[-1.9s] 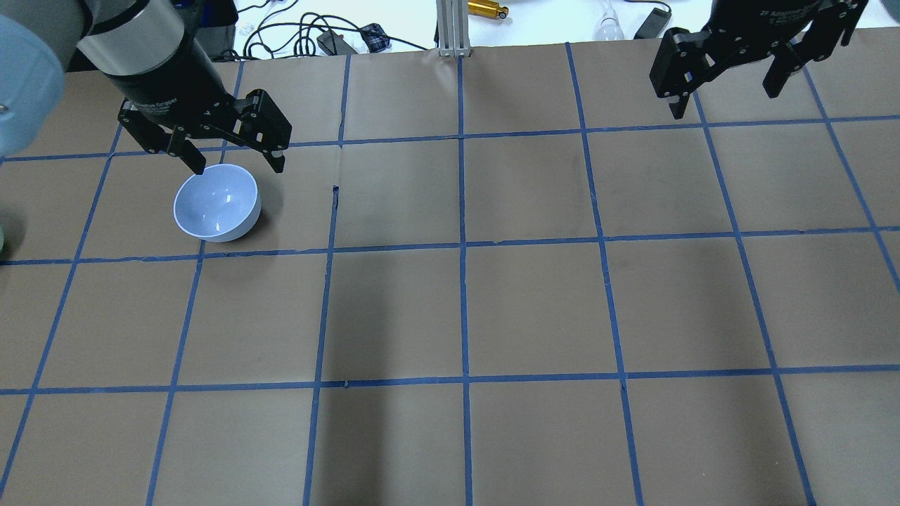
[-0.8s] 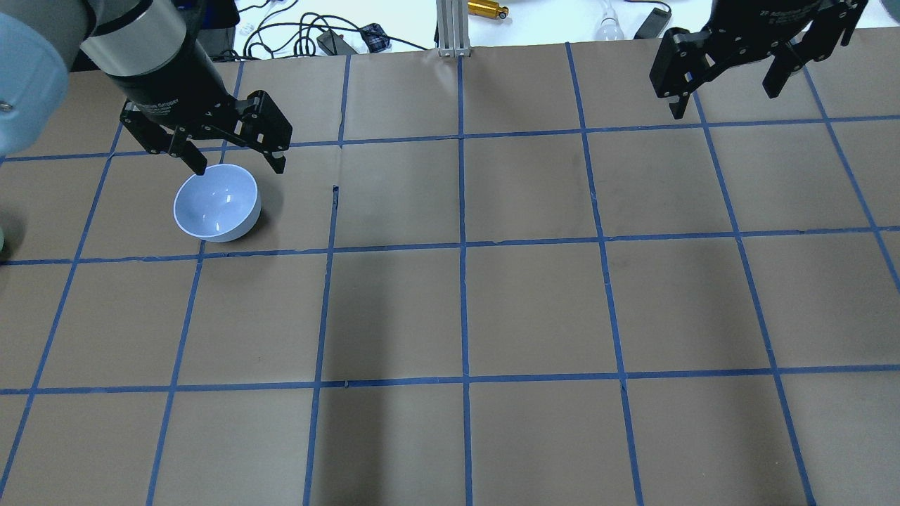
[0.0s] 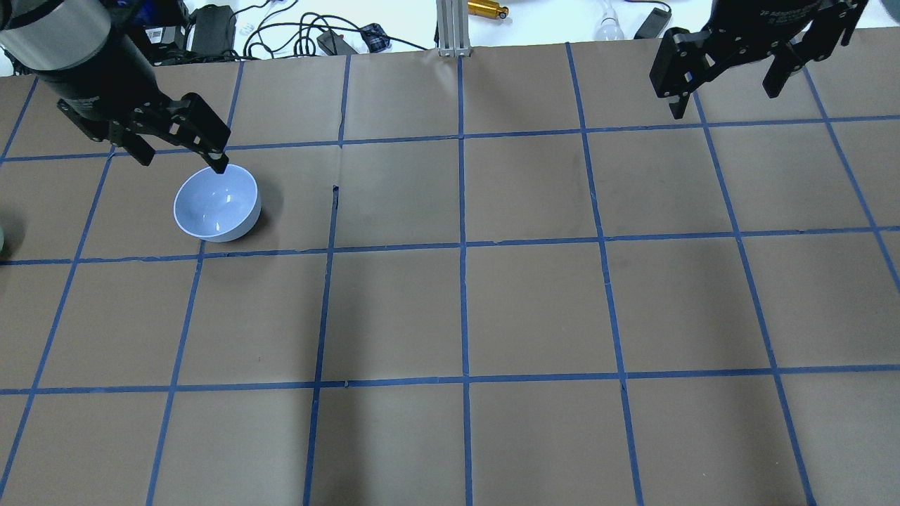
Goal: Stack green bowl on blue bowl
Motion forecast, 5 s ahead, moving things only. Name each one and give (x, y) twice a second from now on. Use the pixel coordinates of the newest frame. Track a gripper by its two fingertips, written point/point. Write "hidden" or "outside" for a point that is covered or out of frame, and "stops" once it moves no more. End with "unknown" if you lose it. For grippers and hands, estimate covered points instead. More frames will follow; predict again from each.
robot's left gripper: (154, 162)/(221, 168) (62, 167)/(121, 179) outside/(3, 226) outside outside outside outside outside outside outside outside

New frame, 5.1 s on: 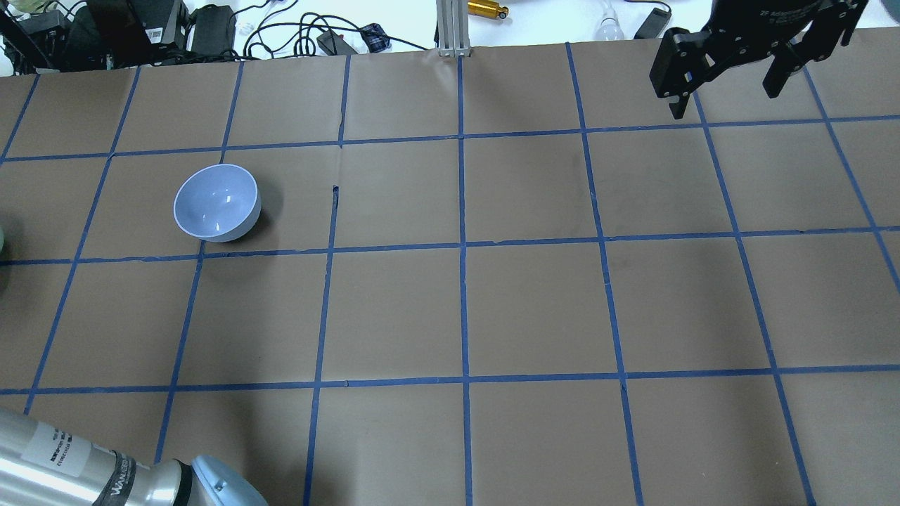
green bowl: (0, 238) (0, 238) hidden hidden hidden hidden (42, 163) (126, 149) (178, 156) (203, 176) (216, 198)
robot's left gripper: outside outside outside outside outside outside (26, 185)/(25, 187) (117, 191)/(116, 193) (181, 206)/(180, 208) (195, 218)/(195, 220) (199, 211)/(196, 235)

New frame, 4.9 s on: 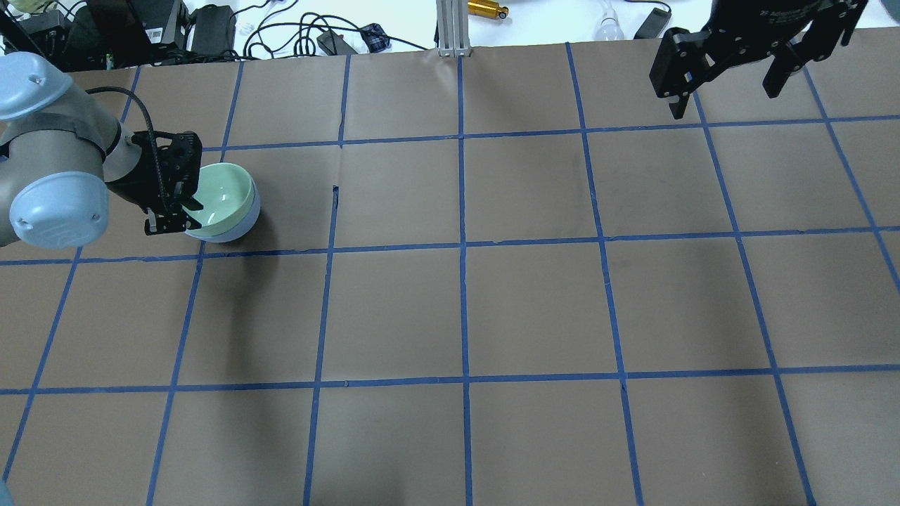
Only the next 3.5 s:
robot's left gripper: (198, 218)/(197, 227) (194, 194)/(190, 240) (194, 165)/(206, 210) (206, 150)/(240, 187) (201, 153)/(258, 171) (216, 171)/(284, 174) (202, 182)/(275, 181) (200, 183)/(273, 181)

